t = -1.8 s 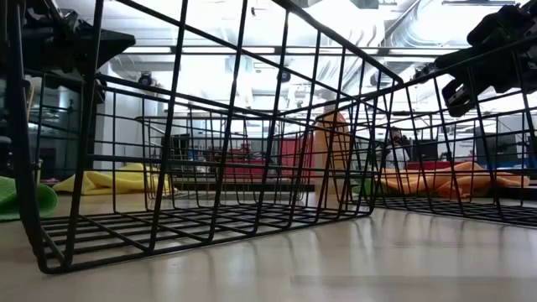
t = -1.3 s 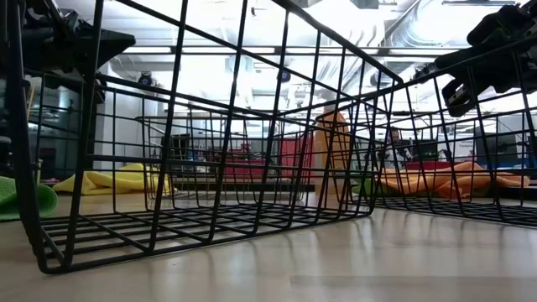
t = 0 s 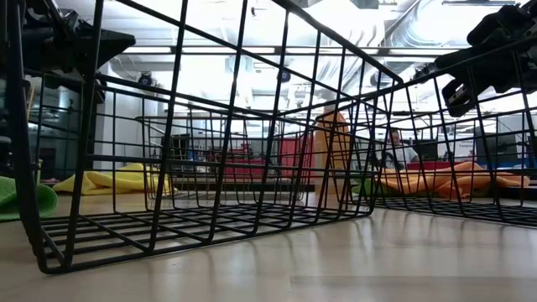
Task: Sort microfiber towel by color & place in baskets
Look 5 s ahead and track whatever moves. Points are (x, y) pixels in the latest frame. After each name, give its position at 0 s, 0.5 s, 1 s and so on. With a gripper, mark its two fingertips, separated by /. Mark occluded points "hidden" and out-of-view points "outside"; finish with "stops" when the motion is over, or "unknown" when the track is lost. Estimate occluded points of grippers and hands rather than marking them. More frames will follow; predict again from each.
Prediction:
robot's right gripper: (434, 66)/(434, 66) (434, 66)/(434, 66) (434, 28)/(434, 28) (429, 18)/(429, 18) (442, 12)/(442, 12) (421, 34)/(421, 34) (435, 29)/(435, 29) (439, 20)/(439, 21) (412, 62)/(412, 62) (404, 119)/(417, 122) (459, 156)/(488, 154)

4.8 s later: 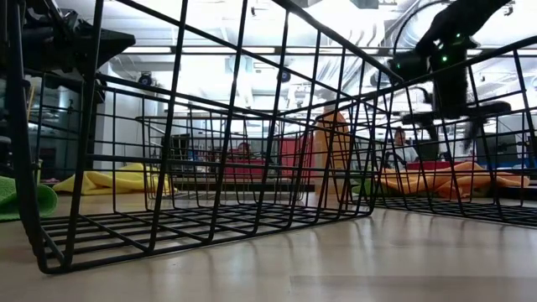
orange towel: (449, 180) (449, 180) (443, 165) (428, 109) (415, 25) (443, 101) (477, 149) stops
robot's left gripper: (134, 40)/(134, 40) (134, 40)/(134, 40) (134, 40)/(134, 40) (134, 40)/(134, 40) (134, 40)/(134, 40) (134, 40)/(134, 40) (134, 40)/(134, 40) (134, 40)/(134, 40) (131, 23)/(131, 23) outside outside
robot's right gripper: (440, 153)/(465, 152) (446, 170)/(473, 172) (447, 158)/(449, 159) (400, 28)/(400, 28) outside (420, 19)/(420, 19) (480, 67)/(476, 75) (473, 33)/(464, 57) outside/(362, 7) outside/(313, 3) outside/(309, 19)

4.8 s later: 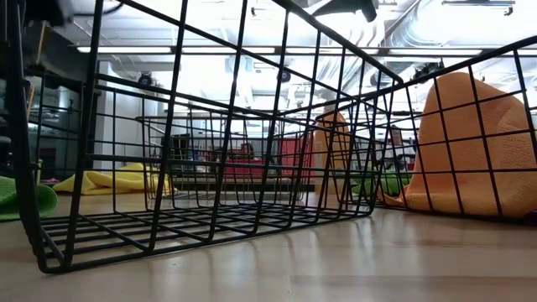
orange towel: (475, 153) (475, 153) (475, 153) (475, 153) (475, 153) (475, 153) (475, 153) (475, 153) (475, 153) (475, 162) (476, 177)
orange towel: hidden hidden hidden hidden hidden hidden hidden (82, 49) (244, 34) (376, 56) (416, 111)
green towel: (20, 199) (20, 199) (20, 199) (25, 199) (25, 199) (28, 197) (46, 173) (57, 165) stops
robot's right gripper: outside/(310, 15) outside/(310, 23) outside/(310, 26) outside/(308, 24) outside/(310, 26) (297, 1)/(311, 28) (296, 1)/(310, 27) outside outside outside outside

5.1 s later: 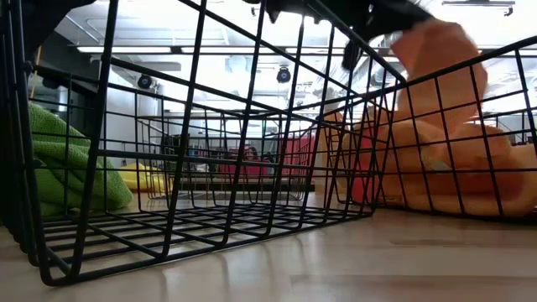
orange towel: (424, 122) (426, 154) stops
green towel: hidden hidden hidden hidden hidden hidden hidden (267, 20) (265, 79) (261, 142) (252, 162)
robot's left gripper: (425, 20)/(425, 20) (389, 62)/(398, 36) (265, 18)/outside (213, 18)/outside (196, 2)/outside outside outside outside outside outside outside
robot's right gripper: outside outside (373, 48)/(396, 59) (392, 128)/(418, 129) (400, 179)/(430, 181) (408, 191)/(412, 191) (398, 73)/(398, 73) outside (255, 63)/(255, 63) (249, 68)/(267, 86) outside/(268, 20)

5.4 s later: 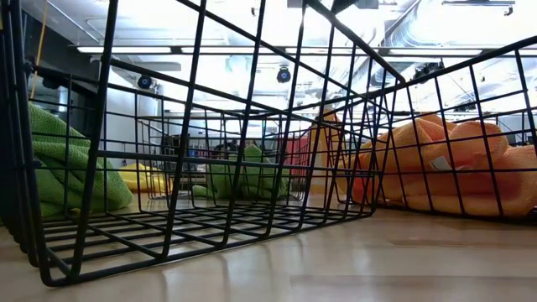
green towel: (59, 168) (55, 170) (51, 173) (32, 155) hidden (211, 30) (219, 62) (229, 101) (234, 133) (222, 138) (224, 153)
black wire basket: (201, 141) (193, 125) (185, 108) (179, 123) (176, 136) stops
robot's left gripper: outside outside outside outside outside outside (237, 10)/(237, 10) (237, 87)/(237, 86) (224, 73)/(232, 70) (245, 67)/(253, 48) (219, 118)/(231, 108)
robot's right gripper: outside/(331, 21) outside/(351, 18) outside/(351, 19) outside/(351, 18) outside/(351, 12) outside outside outside outside outside/(350, 1) outside/(377, 11)

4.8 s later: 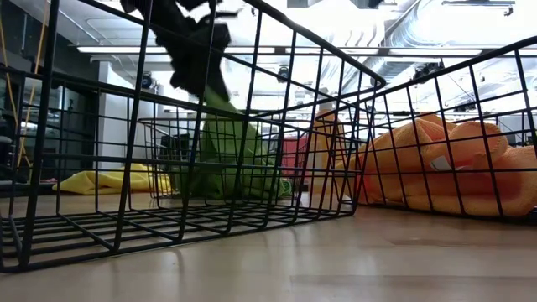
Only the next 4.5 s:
green towel: (223, 149) (225, 158) stops
yellow towel: hidden hidden hidden hidden hidden hidden hidden (267, 27) (238, 73) (210, 118)
robot's left gripper: (215, 109)/(224, 102) (223, 97)/(235, 85) (234, 66)/(243, 50) (223, 25)/outside outside outside outside outside outside outside
robot's right gripper: outside/(371, 8) (372, 8)/(385, 16) (404, 4)/(415, 24) outside outside outside outside outside outside outside

